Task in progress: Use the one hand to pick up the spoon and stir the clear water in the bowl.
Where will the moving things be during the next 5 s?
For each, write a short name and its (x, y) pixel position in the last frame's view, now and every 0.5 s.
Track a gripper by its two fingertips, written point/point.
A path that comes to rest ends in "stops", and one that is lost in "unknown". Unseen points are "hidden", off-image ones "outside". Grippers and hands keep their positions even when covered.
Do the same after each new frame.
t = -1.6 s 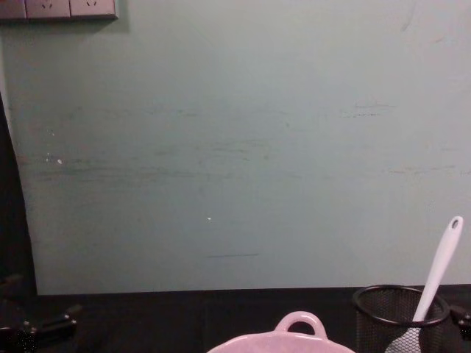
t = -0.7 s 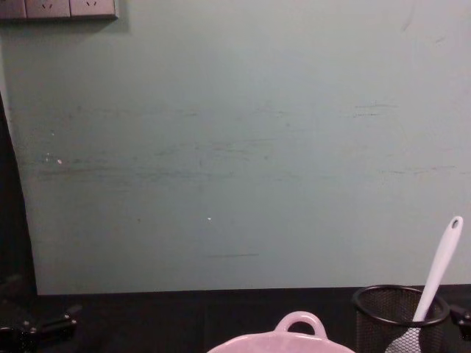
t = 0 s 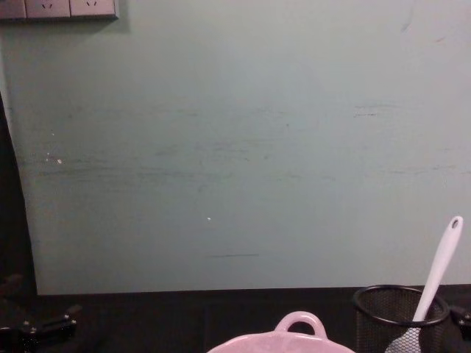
white silicone spatula: (425, 304) (425, 304) (425, 304) (425, 304) (425, 304) (425, 304) (424, 302) (417, 285) (409, 219) (391, 202) (370, 199)
robot's right gripper: (458, 313)/outside outside (470, 262)/outside (431, 232)/(466, 271) (416, 211)/(443, 252) (418, 214)/(446, 243) (430, 226)/(445, 240) (434, 215)/(440, 218) (413, 131)/(419, 132) (403, 95)/(409, 95) (404, 95)/(409, 95)

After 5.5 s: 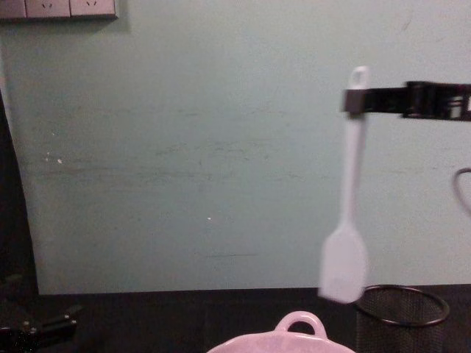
white silicone spatula: (350, 196) (260, 293) (243, 324) (288, 307) (275, 321) (242, 313) (257, 310) (285, 310) (256, 311) (280, 308) (293, 313)
robot's right gripper: (340, 103)/(345, 103) (250, 203)/(256, 200) (230, 237)/(236, 233) (276, 220)/(282, 217) (277, 230)/(283, 227) (226, 222)/(232, 220) (281, 223)/(287, 221) (295, 219)/(302, 217) (233, 225)/(240, 223) (272, 226)/(279, 223) (297, 219)/(304, 216)

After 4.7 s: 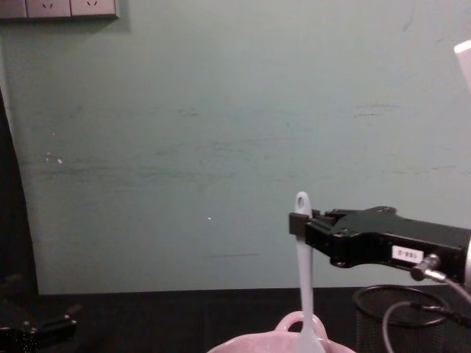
white silicone spatula: (307, 306) (283, 317) (230, 311) (256, 315) (281, 318) (236, 306) (293, 307) (291, 318) (238, 314) (291, 299) (292, 319)
robot's right gripper: (295, 221)/(302, 218) (276, 227)/(283, 224) (222, 223)/(229, 220) (287, 214)/(293, 212) (272, 229)/(279, 225) (236, 216)/(243, 214) (285, 221)/(292, 219) (273, 234)/(280, 229) (228, 226)/(235, 223) (289, 212)/(296, 211) (280, 230)/(287, 227)

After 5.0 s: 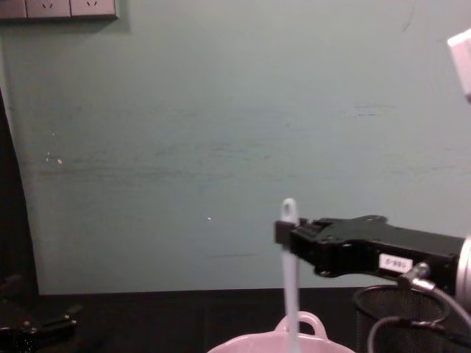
white silicone spatula: (292, 319) (237, 313) (270, 304) (255, 308) (241, 311) (257, 308) (285, 307) (254, 327) (241, 280) (297, 172) (345, 191)
robot's right gripper: (280, 230)/(287, 227) (231, 223)/(238, 221) (266, 218)/(273, 216) (299, 214)/(307, 212) (239, 229)/(246, 226) (237, 221)/(245, 219) (284, 217)/(291, 214) (232, 246)/(239, 242) (228, 189)/(235, 186) (286, 80)/(293, 80) (352, 65)/(357, 65)

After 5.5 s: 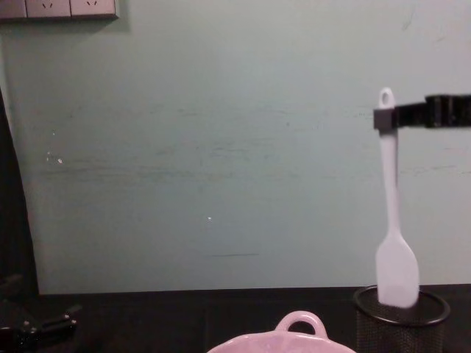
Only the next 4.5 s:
white silicone spatula: (393, 210) (398, 242) (402, 275) (408, 290) (415, 296) (417, 299) stops
robot's right gripper: (380, 118)/(385, 118) (399, 167)/(404, 168) (402, 199)/(407, 200) (411, 211)/(415, 214) (420, 218)/(427, 223) (420, 239)/(444, 252) (429, 253)/(468, 260) outside (461, 316)/outside (461, 315)/outside

